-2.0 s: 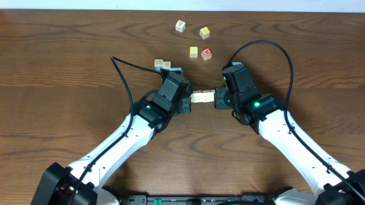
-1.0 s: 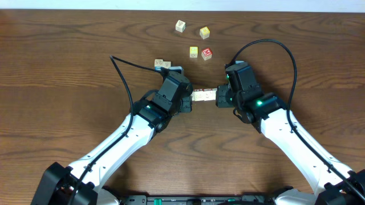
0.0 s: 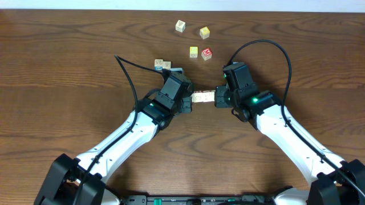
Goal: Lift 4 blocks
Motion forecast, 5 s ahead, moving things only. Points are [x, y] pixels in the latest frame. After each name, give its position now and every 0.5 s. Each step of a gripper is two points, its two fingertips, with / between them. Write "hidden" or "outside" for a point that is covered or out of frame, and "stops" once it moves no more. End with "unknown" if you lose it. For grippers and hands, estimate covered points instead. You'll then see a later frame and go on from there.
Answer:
blue letter block: [188, 97] [188, 97] [188, 96] [188, 96] [188, 97] [188, 99] [188, 101] [188, 103] [188, 104] [188, 105] [186, 107]
red U block: [198, 97] [198, 97] [198, 96] [198, 95] [198, 97] [198, 99] [198, 101] [197, 103] [197, 103] stops
red A block: [208, 96] [208, 96] [208, 95] [208, 95] [207, 97] [207, 98] [207, 100] [206, 101] [206, 102] stops
white picture block: [218, 96] [218, 96] [217, 95] [218, 94] [217, 97] [216, 98] [216, 99] [215, 100] [215, 101] stops
robot's left gripper: [186, 96]/[187, 96] [186, 96]/[187, 96] [185, 95]/[186, 95] [186, 94]/[187, 94] [185, 96]/[185, 96] [185, 96]/[186, 96] [185, 101]/[186, 101] [185, 103]/[185, 103] [184, 103]/[185, 103] [184, 104]/[185, 104] [184, 109]/[185, 109]
robot's right gripper: [219, 92]/[219, 92] [219, 92]/[219, 92] [218, 91]/[218, 91] [220, 90]/[220, 90] [218, 93]/[218, 93] [218, 95]/[218, 95] [218, 94]/[218, 94] [218, 97]/[218, 97] stops

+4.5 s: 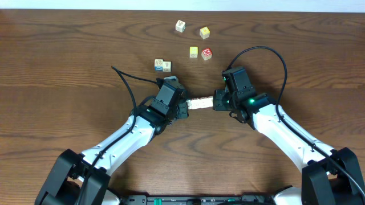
blue letter block: [188, 105] [186, 107] [185, 109] [185, 109] [185, 110] [184, 112] [184, 113] [184, 114] stops
red U block: [197, 104] [195, 105] [194, 107] [194, 108] [194, 109] [193, 111] [193, 112] [193, 113] [192, 115] stops
red A block: [206, 102] [204, 104] [203, 106] [202, 106] [202, 107] [201, 109] [201, 110] [201, 112] [201, 114] stops
white picture block: [214, 101] [213, 103] [211, 104] [211, 104] [211, 106] [210, 108] [210, 109] [210, 111] [209, 114] [211, 114] [211, 116]
robot's left gripper: [184, 104]/[185, 104] [184, 109]/[185, 109] [182, 109]/[183, 109] [182, 109]/[183, 109] [182, 110]/[182, 110] [181, 111]/[182, 111] [181, 113]/[182, 113] stops
robot's right gripper: [216, 97]/[216, 97] [216, 98]/[216, 98] [213, 100]/[213, 100] [213, 101]/[213, 101] [213, 102]/[213, 102] [212, 104]/[212, 104] [212, 106]/[212, 106] [212, 107]/[212, 107] [210, 110]/[210, 110] [212, 110]/[212, 110] [213, 113]/[213, 113]

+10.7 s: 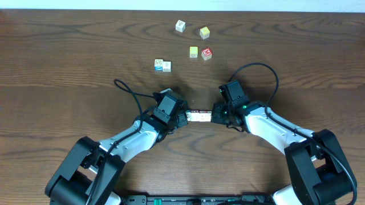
blue letter block: [186, 115] [186, 116] [186, 117] [186, 118] [186, 120] [186, 120] [186, 121] [187, 122] stops
red U block: [195, 116] [195, 116] [195, 117] [195, 119] [195, 121] [195, 121] [195, 122] [195, 124] stops
red A block: [204, 116] [204, 116] [204, 117] [204, 119] [204, 121] [204, 121] [204, 122] [204, 123] stops
white picture block: [212, 116] [212, 116] [212, 117] [212, 119] [212, 121] [212, 121] [212, 122] [212, 123] stops
robot's left gripper: [182, 116]/[183, 115] [182, 117]/[182, 117] [182, 117]/[183, 117] [182, 119]/[183, 118] [182, 120]/[183, 120] [182, 121]/[183, 120] [182, 121]/[183, 121] [183, 122]/[184, 122] stops

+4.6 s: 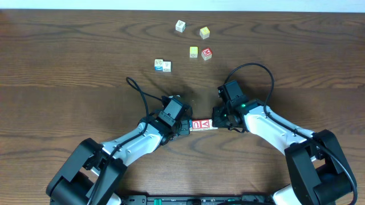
blue letter block: [188, 125] [187, 124] [185, 125] [184, 126] [183, 126] stops
red U block: [197, 125] [195, 125] [193, 126] [192, 126] [192, 126] [191, 127] stops
red A block: [205, 125] [203, 125] [202, 126] [201, 126] [200, 126] stops
white picture block: [214, 124] [212, 125] [210, 126] [209, 126] [209, 127] stops
robot's left gripper: [184, 124]/[185, 124] [182, 123]/[183, 123] [180, 123]/[181, 123] [180, 124]/[180, 124] [179, 124]/[180, 124] [176, 123]/[180, 124] [177, 124]/[178, 124] stops

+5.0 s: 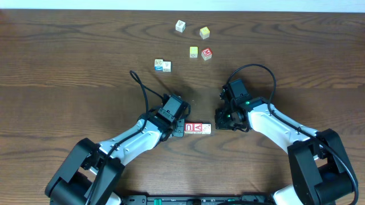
robot's left gripper: [175, 124]/[176, 124] [166, 121]/[166, 121] [126, 89]/[127, 89] [64, 126]/[66, 126] [51, 132]/[71, 128] [14, 159]/[47, 149] outside outside [17, 147]/[34, 130] [53, 118]/[74, 108] [73, 121]/[92, 111]
robot's right gripper: [220, 123]/[220, 123] [220, 123]/[220, 123] [227, 114]/[227, 114] [244, 93]/[247, 93] [241, 86]/[270, 87] stops

